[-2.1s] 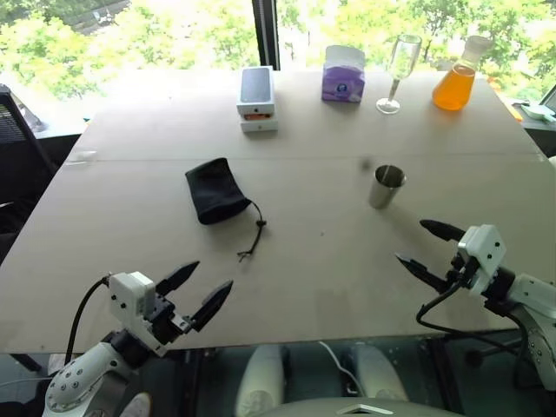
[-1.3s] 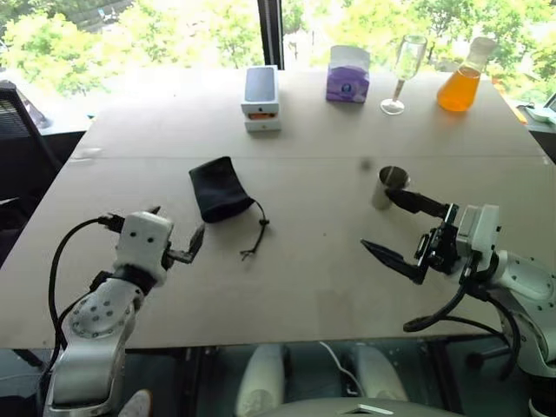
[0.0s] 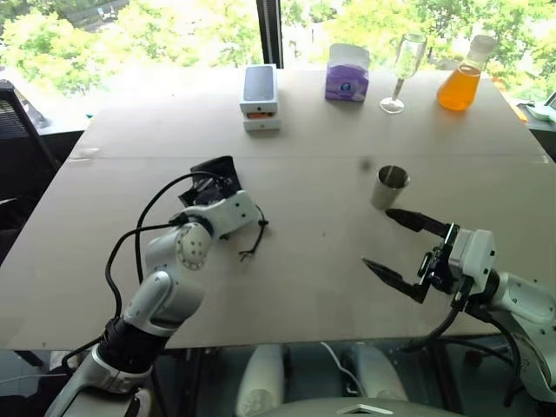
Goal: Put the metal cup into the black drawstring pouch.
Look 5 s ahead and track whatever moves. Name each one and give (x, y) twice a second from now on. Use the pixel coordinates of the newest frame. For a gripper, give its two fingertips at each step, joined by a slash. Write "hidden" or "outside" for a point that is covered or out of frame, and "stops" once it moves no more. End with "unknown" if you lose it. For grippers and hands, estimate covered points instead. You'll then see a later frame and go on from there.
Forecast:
black drawstring pouch: (219, 189) (222, 186) (226, 184) (233, 183) (235, 183) (291, 201) (286, 191) (278, 181) (279, 186) (279, 192) (274, 194)
metal cup: (388, 187) (388, 187) (388, 187) (388, 187) (388, 187) (388, 187) (365, 187) (335, 188) (314, 200) (300, 216) (296, 212)
left gripper: (215, 182)/(238, 201) (217, 177)/(228, 189) (224, 178)/(236, 191) (235, 180)/(243, 190) (235, 183)/(252, 208) (301, 214)/(299, 223) (303, 197)/(301, 205) (303, 178)/(302, 184) (304, 182)/(303, 189) (303, 195)/(301, 202) (301, 196)/(299, 201)
right gripper: (385, 211)/(361, 258) (387, 208)/(362, 255) (387, 204)/(361, 249) (388, 199)/(361, 242) (394, 191)/(363, 229) (383, 173)/(373, 206) (357, 180)/(352, 202) (326, 187)/(328, 201) (305, 199)/(309, 211) (293, 213)/(298, 226) (290, 209)/(294, 222)

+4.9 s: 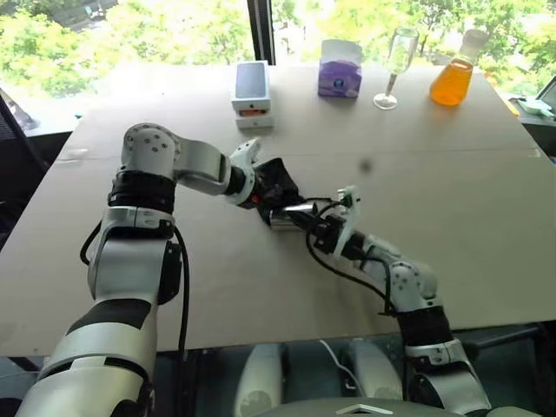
black drawstring pouch: (275, 191) (269, 206) (270, 205) (282, 187) (278, 187) (276, 186) (275, 184) (261, 202) (246, 200) (251, 198) (263, 196)
metal cup: (294, 216) (306, 196) (305, 200) hidden hidden hidden hidden hidden hidden hidden hidden
left gripper: (300, 198)/(298, 203) (306, 186)/(305, 192) (305, 183)/(304, 189) (313, 189)/(311, 194) (305, 183)/(303, 189) (299, 175)/(299, 181) (298, 177)/(299, 183) (288, 187)/(288, 193) (277, 185)/(277, 191) (276, 179)/(276, 185) (280, 173)/(281, 178)
right gripper: (288, 214)/(293, 226) (299, 190)/(300, 204) (300, 195)/(300, 208) (289, 192)/(286, 202) (279, 186)/(275, 195) (271, 183)/(266, 193) (280, 180)/(268, 195) (285, 185)/(266, 217) (305, 180)/(287, 215) (310, 175)/(298, 197) (314, 159)/(310, 169)

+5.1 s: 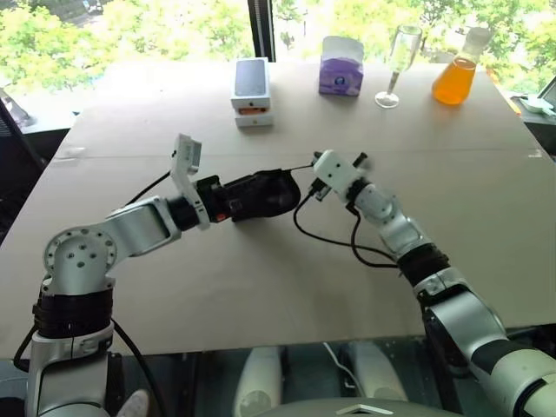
black drawstring pouch: (265, 195) (290, 195) (303, 198) (313, 201) (313, 201) (312, 201) (307, 205) (303, 210) (282, 206) (275, 201) (269, 189)
left gripper: (281, 171)/(281, 176) (301, 157)/(304, 165) (319, 150)/(325, 162) (335, 144)/(343, 158) (341, 142)/(347, 154) (343, 152)/(345, 158) (329, 177)/(330, 183) (323, 190)/(323, 197) (304, 200)/(303, 206) (297, 200)/(303, 212) (279, 195)/(301, 217)
right gripper: (314, 156)/(312, 163) (325, 139)/(323, 147) (330, 128)/(329, 136) (333, 120)/(333, 127) (332, 122)/(331, 129) (340, 119)/(339, 126) (382, 112)/(380, 119) (405, 126)/(402, 135) (397, 150)/(394, 156) (403, 176)/(394, 188) (416, 204)/(392, 231)

